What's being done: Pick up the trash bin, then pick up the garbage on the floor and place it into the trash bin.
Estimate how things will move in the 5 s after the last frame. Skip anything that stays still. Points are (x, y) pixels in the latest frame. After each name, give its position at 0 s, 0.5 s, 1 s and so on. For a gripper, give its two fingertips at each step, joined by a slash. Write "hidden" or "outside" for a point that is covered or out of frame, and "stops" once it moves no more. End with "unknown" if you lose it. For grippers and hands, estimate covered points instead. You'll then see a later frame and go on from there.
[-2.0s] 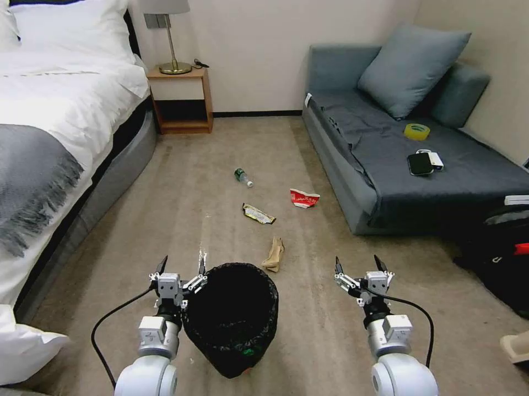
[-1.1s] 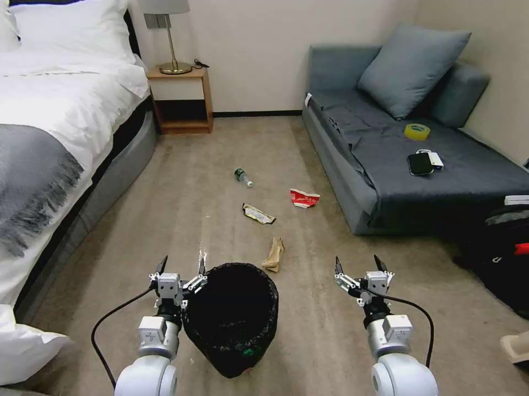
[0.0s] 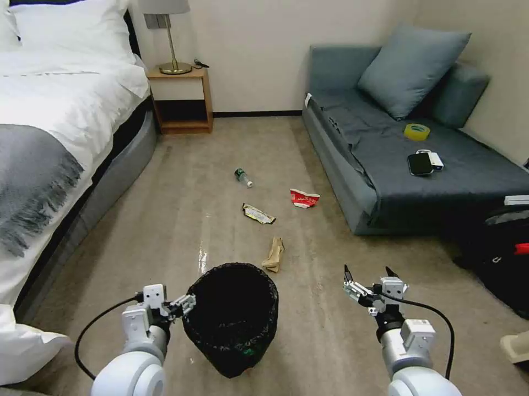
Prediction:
black-lined trash bin: (231, 318) (231, 318) (230, 318) (230, 318) (221, 315) (207, 298) (197, 289) (187, 282) (178, 275) (176, 274) (173, 273)
crumpled brown paper bag: (274, 256) (274, 256) (274, 256) (274, 256) (274, 256) (274, 256) (274, 256) (274, 256) (274, 256) (274, 264) (275, 273)
yellow and silver wrapper: (259, 215) (259, 215) (259, 215) (259, 215) (259, 215) (259, 215) (259, 215) (259, 215) (259, 215) (259, 220) (259, 227)
red and white wrapper: (304, 199) (304, 199) (304, 199) (304, 199) (304, 199) (304, 199) (304, 199) (304, 199) (304, 199) (306, 204) (307, 210)
robot's left gripper: (155, 298)/(193, 292) (166, 313)/(201, 305) (178, 313)/(199, 308) (191, 309)/(193, 308) (184, 301)/(185, 301) (169, 286)/(171, 286) (139, 270)/(140, 269) (136, 263)/(137, 262) (133, 262)/(134, 262) stops
robot's right gripper: (387, 271)/(347, 269) (386, 271)/(346, 270) (386, 268)/(346, 266) (387, 268)/(347, 265) (385, 268)/(346, 264) (384, 266)/(345, 262) (390, 263)/(349, 260) (389, 262)/(347, 260) (382, 261)/(340, 262) stops

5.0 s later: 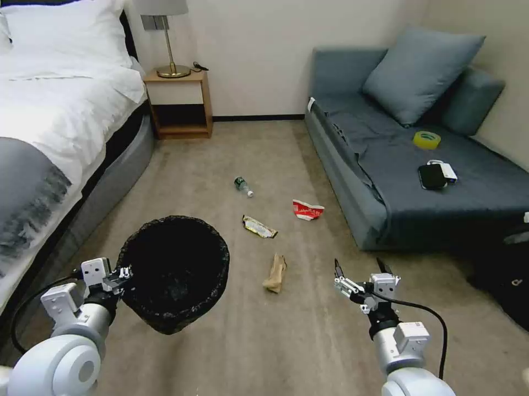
black-lined trash bin: (173, 273) (170, 273) (168, 273) (165, 272) (164, 273) (160, 275) (157, 276) (157, 276) (160, 276) (172, 280) (186, 282)
crumpled brown paper bag: (275, 274) (276, 289) (277, 305) (277, 321) (278, 326) (278, 326) (278, 326) (278, 326) (282, 320) (294, 267) (251, 239)
yellow and silver wrapper: (259, 228) (259, 238) (259, 248) (259, 259) stops
red and white wrapper: (308, 210) (309, 220) (311, 229) (313, 239) stops
robot's left gripper: (129, 262)/(131, 262) (129, 262)/(130, 261) (127, 262)/(128, 261) (120, 262)/(122, 262) (120, 264)/(122, 264) (115, 266)/(116, 266) (113, 267)/(114, 267) (114, 266)/(115, 266) (117, 266)/(118, 266) (131, 269)/(132, 269) (151, 272)/(152, 272)
robot's right gripper: (378, 262)/(338, 263) (376, 262)/(336, 264) (372, 262)/(332, 264) (326, 287)/(294, 290) (298, 317)/(269, 319) (295, 315)/(267, 316) (295, 321)/(268, 322) (288, 324)/(276, 325) (287, 317)/(287, 317) (299, 268)/(299, 268) (279, 211)/(279, 211)

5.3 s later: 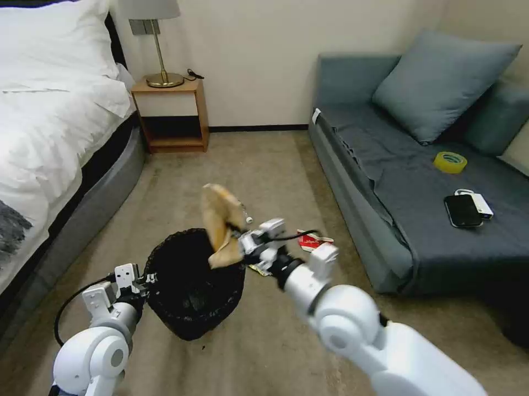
black-lined trash bin: (194, 283) (193, 281) (192, 279) (190, 277) (188, 276) (180, 274) (174, 272) (172, 271) (168, 271) (166, 270) (162, 268)
crumpled brown paper bag: (224, 226) (174, 257) (178, 271) (184, 278) (190, 286) (184, 286) (180, 283) (177, 281) (175, 281) (173, 280) (170, 279)
yellow and silver wrapper: (260, 262) (260, 262) (260, 262) (260, 262) (260, 262) (260, 262) (260, 262) (260, 262) (259, 263) (259, 274) (258, 292)
red and white wrapper: (314, 242) (314, 242) (314, 242) (314, 242) (314, 242) (314, 242) (314, 242) (314, 242) (313, 242) (315, 252) (318, 267)
robot's left gripper: (154, 270)/(156, 270) (153, 269)/(154, 269) (152, 267)/(153, 267) (148, 266)/(150, 265) (146, 264)/(147, 264) (138, 264)/(139, 263) (132, 261)/(133, 261) (129, 260)/(130, 260) (126, 261)/(127, 260) (122, 259)/(124, 259) (122, 259)/(123, 259)
robot's right gripper: (231, 226)/(231, 226) (184, 256)/(184, 256) (190, 266)/(180, 273) (211, 249)/(182, 267) (299, 226)/(264, 238) (342, 258)/(304, 264) (343, 270)/(304, 279) (347, 270)/(306, 279) (341, 273)/(301, 282) (337, 275)/(298, 284) (336, 276)/(297, 285)

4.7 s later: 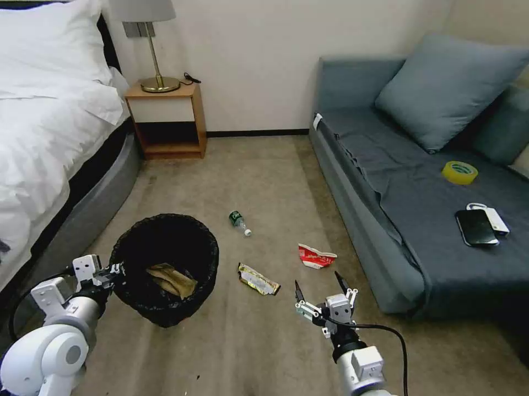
black-lined trash bin: (164, 269) (161, 268) (159, 269) (157, 270) (155, 271) (149, 273) stops
crumpled brown paper bag: (172, 280) (169, 279) (168, 280) (167, 280) (165, 281) (160, 284) stops
yellow and silver wrapper: (259, 280) (258, 300) (258, 322) (257, 325) (257, 328) (257, 328) (257, 328) (257, 328) (256, 327) (255, 327) (258, 302)
red and white wrapper: (316, 257) (319, 275) (322, 293) (322, 296) (323, 298) (323, 298) (323, 298) (323, 298) (323, 298) (323, 298) hidden
robot's left gripper: (122, 259)/(124, 259) (120, 259)/(121, 259) (116, 260)/(118, 260) (118, 262)/(119, 262) (112, 263)/(113, 263) (106, 268)/(108, 267) stops
robot's right gripper: (337, 276)/(298, 285) (334, 276)/(295, 286) (324, 278)/(287, 288) (301, 277)/(269, 291) (281, 285)/(256, 303) (272, 308)/(253, 328) (274, 320)/(257, 341) (269, 323)/(252, 343) (266, 327)/(249, 348) (262, 328)/(252, 340) (259, 325)/(259, 325)

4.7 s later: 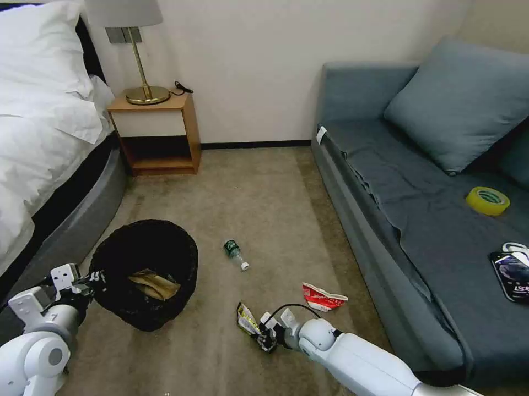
black-lined trash bin: (144, 275) (148, 274) (159, 276) (166, 275) (174, 274) (178, 274) (177, 273) (174, 272) (171, 270) (167, 268) (163, 269)
crumpled brown paper bag: (155, 285) (159, 284) (168, 286) (175, 285) hidden hidden hidden hidden (183, 280) (180, 279) (175, 279)
yellow and silver wrapper: (255, 327) (260, 289) (261, 227) (216, 212) (156, 243) (142, 260) (150, 269) (162, 276) (170, 281) (167, 280) (162, 281)
robot's left gripper: (103, 267)/(104, 267) (106, 266)/(107, 266) (119, 268)/(120, 268) (127, 265)/(128, 264) (137, 265)/(138, 264) (140, 264)/(141, 264) (138, 263)/(139, 263) (135, 263)/(136, 263) (133, 260)/(134, 260) (129, 260)/(130, 260) (123, 261)/(124, 261)
robot's right gripper: (261, 332)/(254, 340) (262, 307)/(261, 307) (270, 231)/(270, 231) (225, 219)/(225, 219) (159, 259)/(159, 259) (153, 276)/(149, 281) (174, 264)/(154, 286) (230, 225)/(203, 247) (308, 232)/(286, 250) (317, 267)/(300, 285) (328, 275)/(314, 295)

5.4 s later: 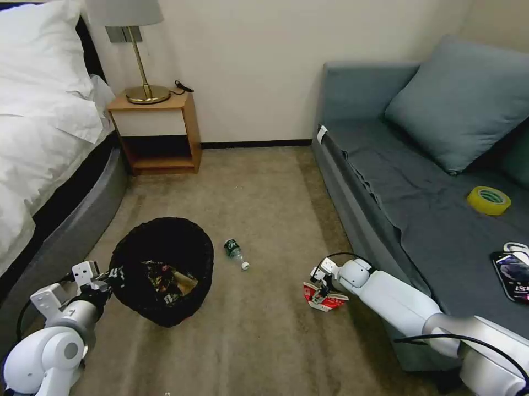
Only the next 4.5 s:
yellow and silver wrapper: (161, 282) (160, 282) (160, 282) (161, 281) (162, 281) (167, 282) (172, 281) stops
red and white wrapper: (323, 298) (322, 298) (319, 294) (326, 294) (325, 279) (282, 225) (202, 205) (169, 228) (176, 259) (182, 290)
robot's left gripper: (123, 264)/(124, 263) (122, 264)/(123, 264) (122, 263)/(123, 263) (123, 262)/(124, 262) (124, 263)/(125, 262) (128, 263)/(129, 263) (135, 262)/(136, 261) (136, 260)/(138, 260) (135, 259)/(136, 259) (132, 261)/(133, 260)
robot's right gripper: (325, 279)/(312, 299) (322, 282)/(310, 299) (319, 285)/(311, 296) (317, 290)/(315, 293) (320, 281)/(320, 281) (277, 215)/(277, 215) (190, 183)/(190, 183) (132, 234)/(132, 234) (153, 253)/(143, 262) (201, 212)/(174, 233)

